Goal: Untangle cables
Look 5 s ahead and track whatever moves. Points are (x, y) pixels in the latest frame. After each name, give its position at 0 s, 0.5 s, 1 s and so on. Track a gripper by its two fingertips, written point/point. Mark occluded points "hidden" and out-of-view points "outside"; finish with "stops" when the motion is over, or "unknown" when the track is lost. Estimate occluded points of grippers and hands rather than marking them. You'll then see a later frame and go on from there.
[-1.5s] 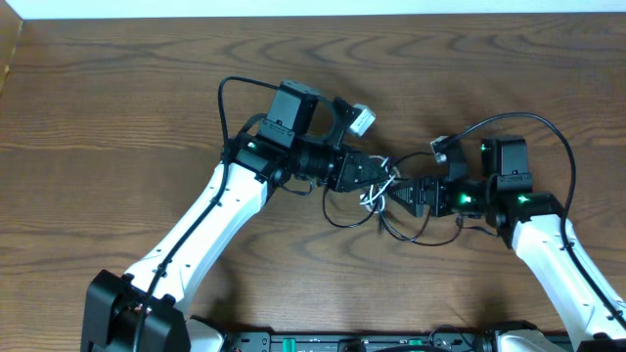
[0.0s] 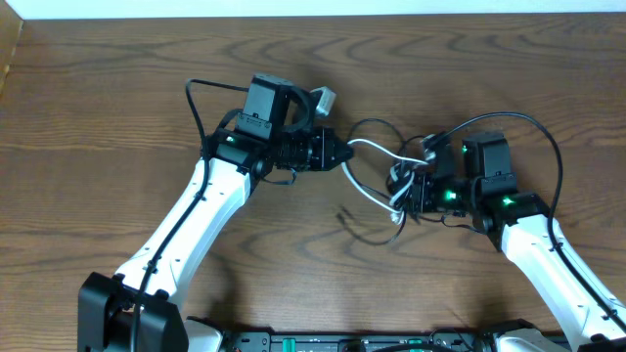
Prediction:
white cable: (386, 181) (372, 182) (358, 182) (349, 178) (319, 191) (291, 207) (298, 218) (305, 229) (314, 237) (334, 231) (344, 216)
long black cable: (379, 200) (363, 202) (346, 203) (331, 200) (309, 207) (290, 215) (296, 215) (303, 215) (316, 217) (343, 216) (341, 195)
coiled black cable: (394, 166) (387, 176) (380, 186) (374, 188) (359, 201) (345, 216) (346, 216) (347, 216) (354, 218) (376, 222) (380, 206)
robot's left gripper: (351, 152)/(352, 152) (238, 150)/(240, 149) (331, 150)/(331, 150) (347, 150)/(347, 151) (343, 144)/(343, 144) (239, 159)/(251, 157) (283, 172)/(320, 183) (291, 149)/(336, 174) (308, 214)/(311, 216) (381, 172)/(383, 173) (360, 122)/(362, 123)
robot's right gripper: (390, 189)/(390, 189) (390, 199)/(390, 199) (388, 184)/(411, 182) (385, 189)/(401, 187) (438, 213)/(438, 213) (498, 210)/(498, 210) (455, 205)/(455, 205) (455, 206)/(455, 206) (455, 208)/(455, 208) (405, 194)/(409, 194) (377, 218)/(387, 213)

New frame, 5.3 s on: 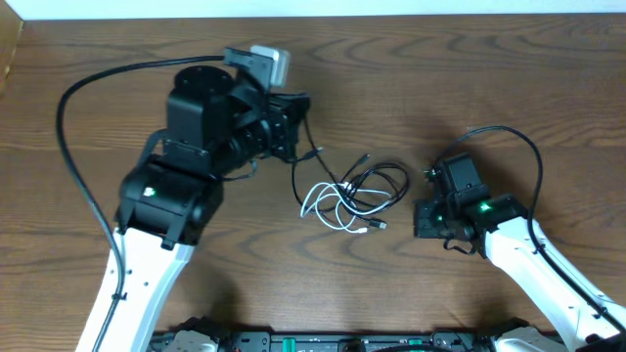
white cable: (337, 204) (312, 193) (312, 193) (416, 172) (443, 197) (370, 241) (371, 235) (403, 198) (398, 187) (393, 177) (395, 186)
long black cable: (333, 176) (308, 183) (308, 183) (331, 166) (304, 180) (263, 206) (256, 195) (284, 161) (281, 158) stops
coiled black cable: (375, 190) (338, 202) (335, 205) (436, 189) (433, 206) (346, 233) (347, 232) (380, 201) (384, 194) (389, 187) (388, 187)
robot's left gripper: (303, 98)/(305, 98) (272, 102)/(274, 102) (272, 109)/(274, 109) (235, 117)/(237, 117) (78, 120)/(80, 118) (208, 153)/(243, 136) (258, 205)/(294, 194) (261, 206)/(298, 196) (309, 191)/(347, 184) (321, 181)/(358, 172) (338, 187)/(360, 181)
robot's right gripper: (424, 220)/(424, 220) (378, 216)/(392, 219) (355, 212)/(364, 214) (504, 201)/(504, 201) (522, 207)/(522, 207) (427, 202)/(447, 207) (371, 213)/(393, 198) (441, 162)/(441, 162) (394, 157)/(394, 157) (381, 133)/(381, 133) (380, 137)/(381, 137)

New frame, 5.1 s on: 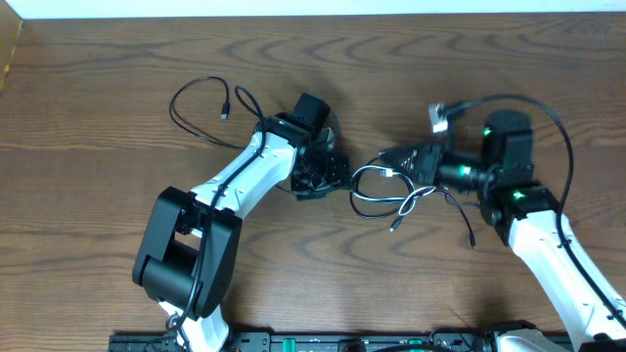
white cable: (395, 189) (405, 181) (404, 180) (404, 174) (406, 166) (406, 168) (407, 170) (406, 173) (405, 174) (408, 172) (403, 181)
long black cable: (279, 156) (279, 156) (279, 156) (279, 156) (281, 153) (284, 149) (287, 149) (288, 152) (285, 151) (285, 144) (264, 138)
coiled black cable: (387, 187) (387, 186) (387, 186) (387, 186) (388, 185) (387, 182) (387, 181) (379, 182) (374, 183) (378, 180) (339, 180)
robot's left gripper: (327, 194)/(355, 187) (330, 191)/(366, 185) (332, 192)/(369, 189) (331, 194)/(368, 192) (341, 188)/(374, 187) (351, 187)/(352, 187) (340, 198)/(366, 202) (286, 169)/(287, 169) (314, 179)/(331, 175) (348, 179)/(353, 177) (304, 159)/(306, 158)
robot's right gripper: (383, 157)/(386, 159) (457, 183)/(473, 193) (432, 180)/(445, 200) (421, 170)/(421, 170) (425, 155)/(425, 155) (427, 164)/(427, 164) (435, 168)/(435, 168) (435, 168)/(435, 168) (437, 169)/(437, 169) (435, 169)/(435, 169) (483, 182)/(483, 182)

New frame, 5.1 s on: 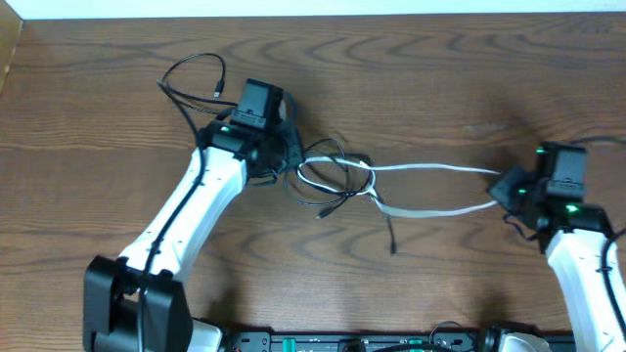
white cable: (402, 184) (438, 192) (500, 223) (502, 227) (575, 170) (603, 182) (614, 215) hidden hidden (618, 228) (618, 228)
long black cable: (259, 137) (232, 125) (177, 110) (220, 135) (247, 157) (253, 162) (255, 164) (310, 172) (382, 181) stops
coiled black cable: (330, 180) (305, 174) (307, 205) (313, 219) (321, 239) (323, 244) stops
robot's left gripper: (294, 156)/(295, 155) (249, 143)/(251, 142) (140, 109)/(141, 108) (243, 141)/(245, 141) (277, 176)/(279, 176) (279, 177)/(281, 177) (279, 176)/(281, 176) (320, 141)/(322, 142) (293, 165)/(318, 172) (249, 167)/(280, 165) (249, 167)/(280, 164)
robot's right gripper: (505, 186)/(505, 186) (564, 209)/(564, 209) (605, 244)/(605, 244) (524, 168)/(524, 168) outside outside outside (473, 109)/(512, 109) (468, 122)/(512, 123) (428, 203)/(465, 202) (419, 243)/(447, 250)

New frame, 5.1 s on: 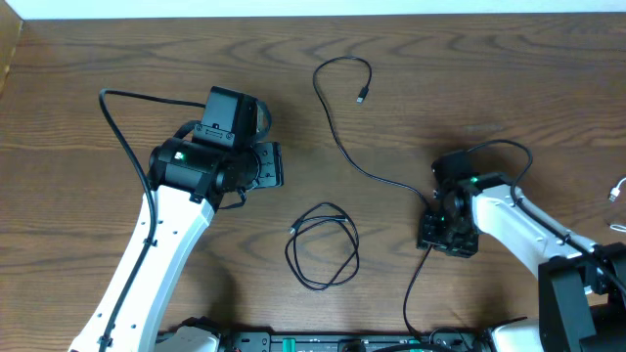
long black cable: (382, 181) (419, 154) (581, 109) (608, 122) (584, 143) (573, 148) (573, 148) (573, 148) (571, 146) (558, 61) (583, 89)
robot's right gripper: (419, 245)/(444, 251) (485, 191)/(485, 191) outside outside outside (543, 106)/(576, 123) (548, 93)/(583, 105) (527, 115)/(554, 126) (545, 119)/(545, 119) outside outside

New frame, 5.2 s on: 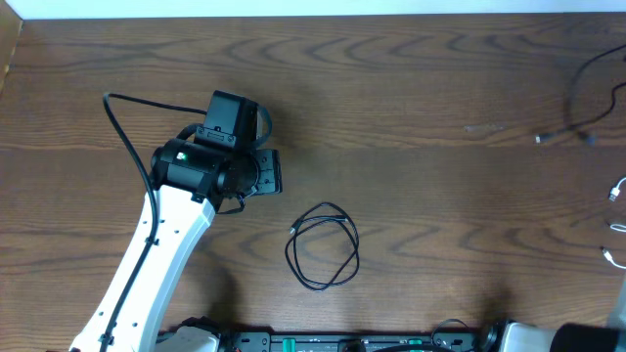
long black cable: (594, 101) (591, 131) (589, 161) (590, 186) (588, 205) (585, 218) (585, 191) (588, 179) (580, 179) (573, 179) (573, 179)
robot's left gripper: (247, 176)/(278, 174) (247, 176)/(278, 174) (247, 176)/(278, 174) (247, 177)/(278, 174) (247, 177)/(278, 174) (247, 177)/(278, 174) (247, 177)/(278, 174) (247, 177)/(278, 174) (247, 177)/(278, 175) (255, 228)/(282, 225) (268, 249)/(294, 248)
robot's right gripper: outside outside outside outside outside outside outside outside (518, 99)/(563, 113) (500, 141)/(555, 156) (495, 142)/(548, 158)

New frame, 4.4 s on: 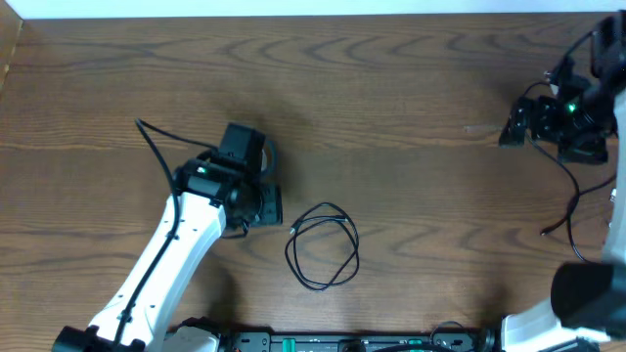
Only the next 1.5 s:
robot's left gripper: (250, 215)/(279, 213) (263, 245)/(289, 243) (280, 250)/(305, 250) (297, 247)/(298, 247)

